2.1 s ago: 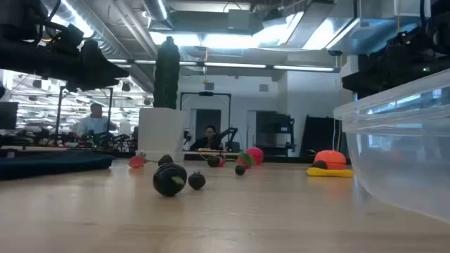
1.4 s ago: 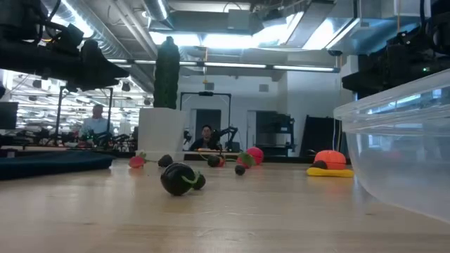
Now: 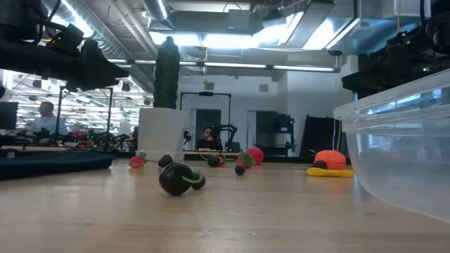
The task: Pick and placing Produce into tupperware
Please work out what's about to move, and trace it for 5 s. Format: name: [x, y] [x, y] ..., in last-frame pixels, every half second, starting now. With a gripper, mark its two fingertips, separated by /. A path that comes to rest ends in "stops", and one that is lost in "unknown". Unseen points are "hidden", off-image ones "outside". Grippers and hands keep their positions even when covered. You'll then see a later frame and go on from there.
robot's left gripper: [119, 81]/[128, 73] [119, 81]/[128, 73] [119, 81]/[128, 73] [119, 81]/[128, 73] [119, 81]/[128, 73] [119, 81]/[128, 73] [119, 80]/[128, 72] [119, 72]/[128, 62] [119, 72]/[128, 62] [119, 78]/[128, 69] [119, 80]/[128, 72]
robot's right gripper: [336, 77]/[337, 82] [336, 77]/[337, 82] [336, 77]/[337, 82] [337, 75]/[337, 84] [337, 66]/[336, 77] [339, 53]/[336, 73] [333, 56]/[333, 78] [322, 54]/[325, 72] [328, 103]/[319, 109] [329, 142]/[315, 139] [326, 149]/[315, 146]

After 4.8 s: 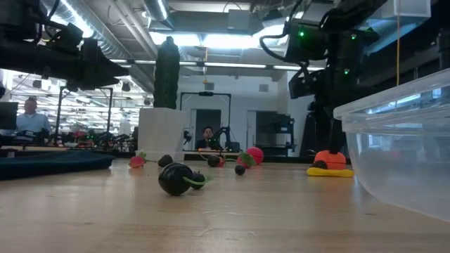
orange toy fruit: [330, 161] [330, 161] [330, 161] [330, 161] [333, 161] [333, 161] [343, 85] [402, 68] hidden hidden hidden
clear plastic tupperware: [399, 144] [399, 144] [399, 144] [399, 144] [399, 144] [399, 144] [399, 144] [399, 144] [399, 144] [398, 137] [400, 135]
robot's right gripper: [327, 149]/[315, 145] [326, 149]/[315, 147] [329, 169]/[316, 163] [330, 169]/[320, 165] [329, 169]/[323, 166] [328, 167]/[324, 164] [328, 86]/[323, 99] [433, 58]/[415, 87] outside outside outside

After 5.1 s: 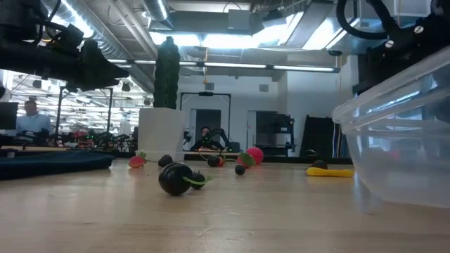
clear plastic tupperware: [400, 135] [398, 141] stops
robot's right gripper: outside outside [380, 75]/[365, 77] [336, 65]/[337, 67] [336, 80]/[346, 78] [339, 82]/[351, 80] [339, 82]/[351, 80] [339, 82]/[350, 81] [338, 82]/[350, 81] [337, 82]/[349, 81] [342, 82]/[348, 81]

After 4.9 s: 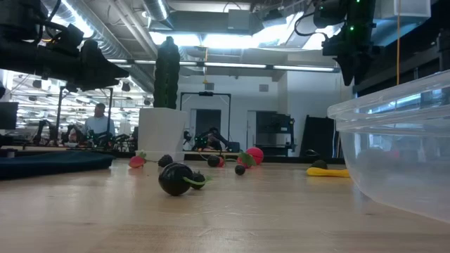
robot's right gripper: [341, 82]/[349, 81] [344, 81]/[346, 81] [338, 82]/[350, 81] [354, 113]/[366, 109] [355, 140]/[363, 133] [354, 140]/[363, 135] [357, 140]/[358, 137] [361, 140]/[354, 136] [357, 140]/[349, 135] [358, 141]/[350, 137] [367, 158]/[357, 150]

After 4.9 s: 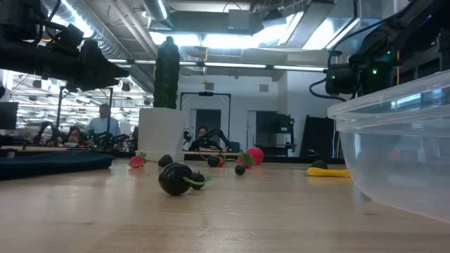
brown potato: [373, 159] [373, 159] [345, 129] [318, 99] [290, 70] [309, 27] [373, 56] [409, 112] [420, 163] [413, 164] [412, 164]
robot's right gripper: [369, 157]/[359, 149] [372, 164]/[361, 155] [366, 162]/[359, 156] [342, 146]/[341, 142] [273, 62]/[279, 71] [295, 17]/[300, 39] [374, 67]/[371, 89] outside/[439, 129] outside/[441, 131] [409, 57]/[396, 89] [313, 96]/[314, 99]

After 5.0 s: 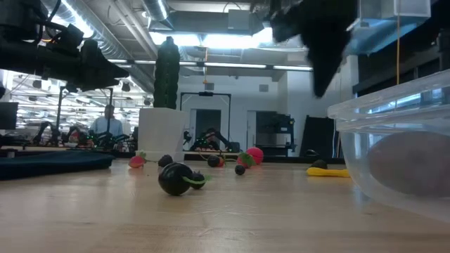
small dark berry: [319, 167] [319, 167] [319, 166] [319, 166] [318, 161] [326, 126] [357, 75] hidden hidden hidden hidden
robot's right gripper: [313, 96]/[314, 99] [311, 143]/[316, 143] [313, 166]/[320, 166] [311, 166]/[315, 167] [312, 166]/[314, 166] [308, 114]/[310, 117] [421, 59]/[425, 67] outside outside outside [385, 78]/[385, 82]

